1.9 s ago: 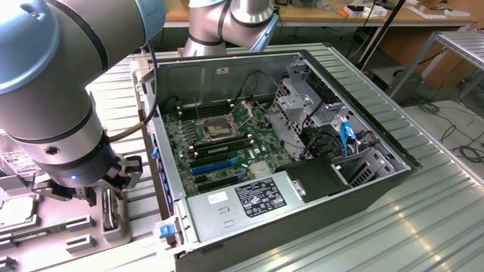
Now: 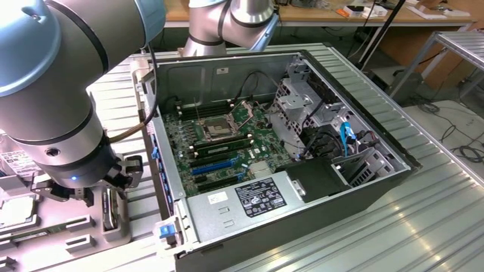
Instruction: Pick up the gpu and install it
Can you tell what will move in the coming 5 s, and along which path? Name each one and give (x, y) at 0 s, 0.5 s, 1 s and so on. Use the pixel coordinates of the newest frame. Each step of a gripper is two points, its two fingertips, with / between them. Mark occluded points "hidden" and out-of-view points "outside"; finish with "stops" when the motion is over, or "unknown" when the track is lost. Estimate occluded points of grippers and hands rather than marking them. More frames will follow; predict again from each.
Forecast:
gripper: (154, 195)/(126, 198) (153, 195)/(127, 198) (152, 196)/(130, 199) (152, 196)/(130, 199) (150, 197)/(132, 199) stops

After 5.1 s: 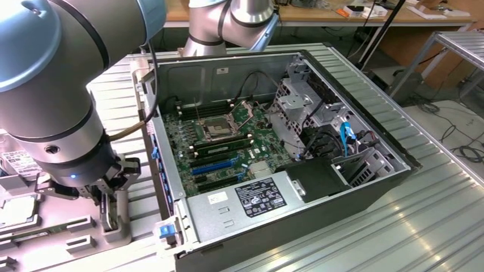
graphics card: (109, 198) (108, 197) (107, 196) (106, 194) (104, 193) (103, 191) stops
gripper: (146, 196)/(135, 197) (145, 194)/(134, 195) (144, 192)/(133, 193) (143, 189)/(133, 190) (143, 186)/(132, 187) (142, 183)/(131, 185) (142, 181)/(130, 182) stops

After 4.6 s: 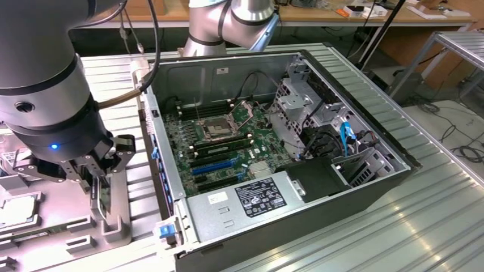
graphics card: (101, 189) (101, 189) (100, 188) (100, 188) (99, 187) (98, 185) (96, 181) (94, 179) stops
gripper: (141, 179)/(130, 180) (141, 179)/(130, 180) (141, 179)/(130, 180) (141, 178)/(129, 179) (141, 177)/(129, 178) (140, 174)/(128, 175) (139, 170)/(127, 171) (138, 167)/(126, 168) stops

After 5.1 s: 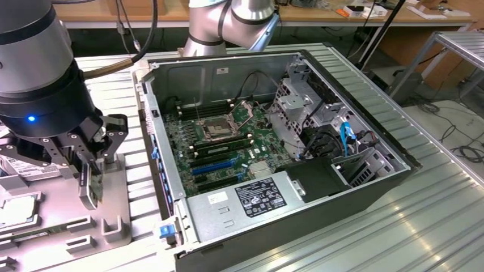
graphics card: (91, 178) (90, 177) (89, 177) (88, 176) (85, 169) (81, 163) (77, 156) (74, 150) (88, 143) (110, 135) (122, 133)
gripper: (136, 165)/(123, 166) (135, 165)/(123, 166) (135, 164)/(122, 165) (134, 164)/(122, 165) (134, 162)/(121, 163) (133, 157)/(120, 158) (131, 148)/(117, 149) (127, 134)/(112, 135) (136, 130)/(121, 131) (157, 127)/(143, 128) (170, 126)/(156, 126)

